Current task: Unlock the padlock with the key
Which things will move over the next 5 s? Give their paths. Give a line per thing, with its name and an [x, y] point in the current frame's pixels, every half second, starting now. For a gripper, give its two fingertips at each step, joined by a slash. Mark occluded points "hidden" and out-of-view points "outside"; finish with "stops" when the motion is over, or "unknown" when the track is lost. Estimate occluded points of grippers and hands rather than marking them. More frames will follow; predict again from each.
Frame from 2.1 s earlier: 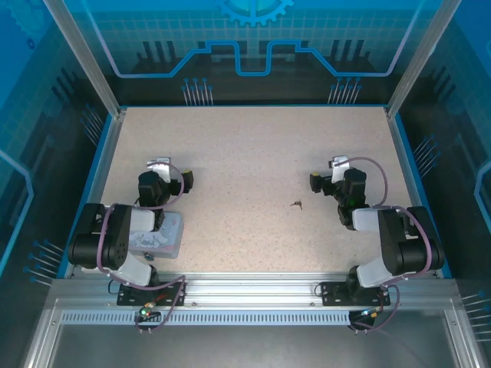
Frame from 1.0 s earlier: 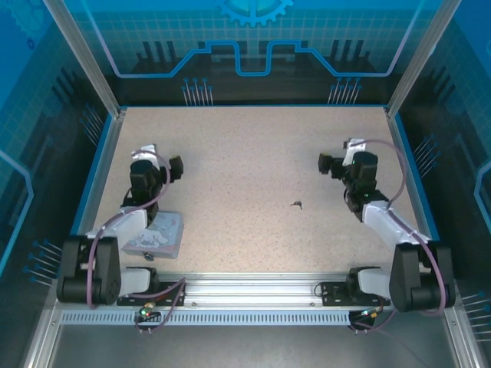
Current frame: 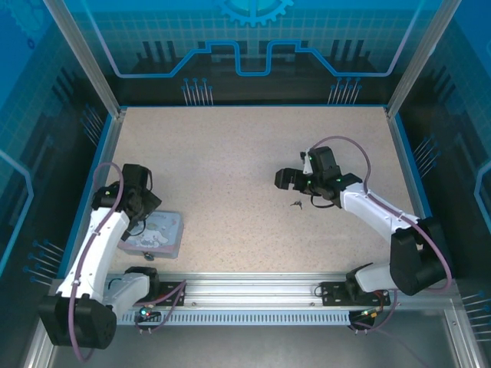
blue cartoon tin box: [151, 234] [151, 234] [159, 229] [160, 229] [160, 229] [171, 223] [209, 198] [232, 181] stops
small metal padlock: [149, 256] [149, 256] [154, 249] [155, 249] [156, 249] [165, 242] [198, 215] [227, 199] [227, 200] [230, 201] [232, 201]
robot's left gripper: [126, 228]/[148, 206] [140, 233]/[163, 213] [194, 191]/[218, 176] [180, 189]/[202, 172] [143, 236]/[164, 213] [148, 240]/[168, 218] [189, 213]/[211, 195] [210, 188]/[232, 171] [199, 172]/[220, 158] [209, 179]/[228, 164] [207, 187]/[224, 170]
robot's right gripper: [278, 179]/[301, 184] [278, 175]/[301, 179] [280, 172]/[303, 177] [277, 177]/[301, 182] [274, 180]/[297, 185] [274, 181]/[297, 186] [274, 179]/[297, 184] [271, 180]/[294, 186] [264, 181]/[285, 190] [247, 168]/[266, 180] [248, 161]/[265, 176]

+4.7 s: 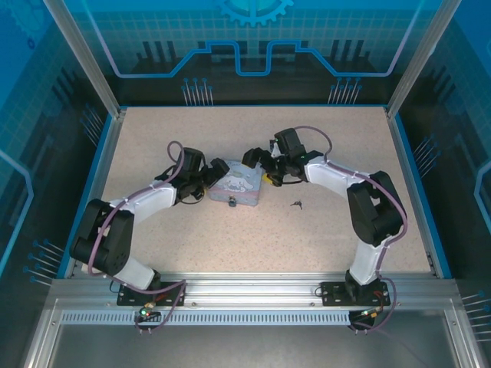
small keys on a ring: [297, 204] [297, 204] [297, 204] [296, 208] [295, 210] [295, 210] hidden hidden hidden [285, 224] [285, 224]
robot's right gripper: [243, 164]/[262, 177] [262, 162]/[281, 176] [291, 190]/[305, 195] [286, 199]/[300, 204] [288, 211]/[303, 214] [288, 209]/[297, 209] [294, 209]/[295, 209] [287, 200]/[287, 200] [281, 201]/[281, 201] [276, 217]/[291, 217] [278, 222]/[292, 220]

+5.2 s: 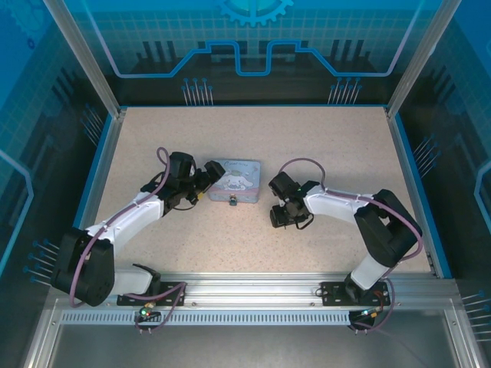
small keys on a ring: [285, 224] [285, 224] hidden hidden [264, 210] [261, 199] [267, 191] [268, 187] [269, 188] hidden [292, 229]
robot's left gripper: [205, 190]/[222, 173] [205, 190]/[222, 173] [205, 190]/[222, 173] [206, 190]/[223, 173] [210, 190]/[226, 172] [236, 195]/[248, 177] [244, 189]/[248, 181] [257, 191]/[261, 185] [257, 192]/[262, 185] [253, 193]/[259, 185] [252, 193]/[260, 185]
robot's right gripper: [277, 222]/[289, 219] [277, 224]/[287, 221] [280, 224]/[287, 221] [280, 219]/[280, 219] [273, 212]/[273, 212] [263, 195]/[263, 195] [270, 192]/[270, 192] [269, 188]/[269, 188] [274, 192]/[274, 192] [286, 226]/[293, 231] [287, 220]/[300, 224]

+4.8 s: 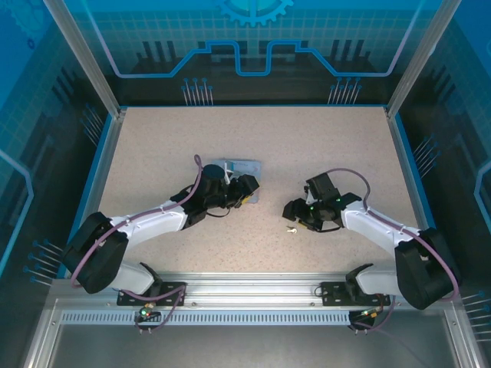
small keys on a ring: [292, 229] [292, 228] hidden [282, 227] [282, 227] [282, 228] [282, 229] [282, 230] [282, 231] hidden hidden
robot's left gripper: [252, 193]/[260, 185] [252, 194]/[260, 185] [252, 193]/[260, 184] [252, 194]/[260, 185] [251, 194]/[261, 185] [251, 195]/[261, 185] [234, 181]/[242, 169] [229, 184]/[239, 171] stops
robot's right gripper: [285, 216]/[298, 222] [289, 224]/[302, 225] [287, 225]/[297, 225] [285, 226]/[285, 226] [280, 220]/[291, 222] [279, 222]/[291, 223] [278, 228]/[291, 225] [277, 228]/[289, 225] [281, 230]/[289, 227] [283, 228]/[291, 226] [284, 226]/[284, 226]

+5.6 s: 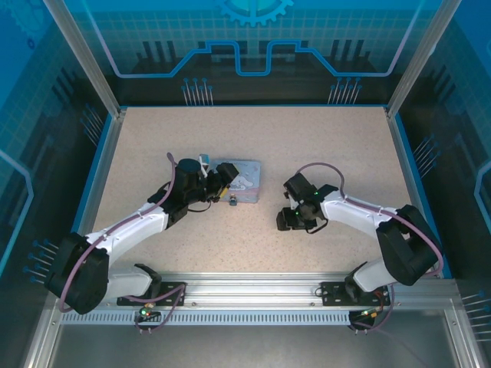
small keys on a ring: hidden hidden hidden hidden hidden [277, 194] [279, 209] [279, 218] [279, 218] [276, 217] [273, 206]
robot's right gripper: [282, 226]/[295, 226] [279, 223]/[292, 221] [286, 225]/[286, 225] [289, 213]/[299, 212] [275, 180]/[282, 181] [273, 184]/[277, 184] [279, 209]/[283, 210] [277, 211]/[289, 211] [274, 218]/[285, 216] [277, 217]/[277, 217] [278, 214]/[278, 214]

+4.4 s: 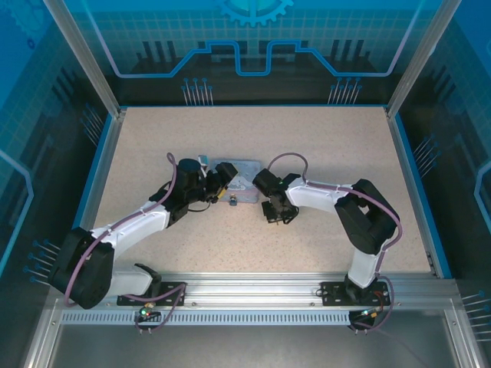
small keys on a ring: [277, 219] [274, 209] [271, 198] [268, 198] [265, 197] [263, 195] [261, 186] [260, 177] [257, 165] [254, 154] [252, 151]
robot's left gripper: [227, 186]/[237, 172] [227, 187]/[237, 172] [235, 186]/[243, 175] [257, 188]/[262, 182] [263, 188]/[266, 184] [265, 189]/[267, 186] [266, 188]/[266, 188] [260, 174]/[260, 174] [253, 155]/[253, 155] [251, 144]/[251, 144] [249, 141]/[249, 141]
robot's right gripper: [275, 218]/[279, 217] [278, 216]/[278, 216] [274, 199]/[274, 199] [267, 197]/[267, 197] [265, 196]/[265, 196] [265, 196]/[265, 196] [266, 195]/[266, 195] [285, 186]/[297, 191] [279, 157]/[293, 169] [262, 143]/[269, 153] [252, 143]/[255, 147]

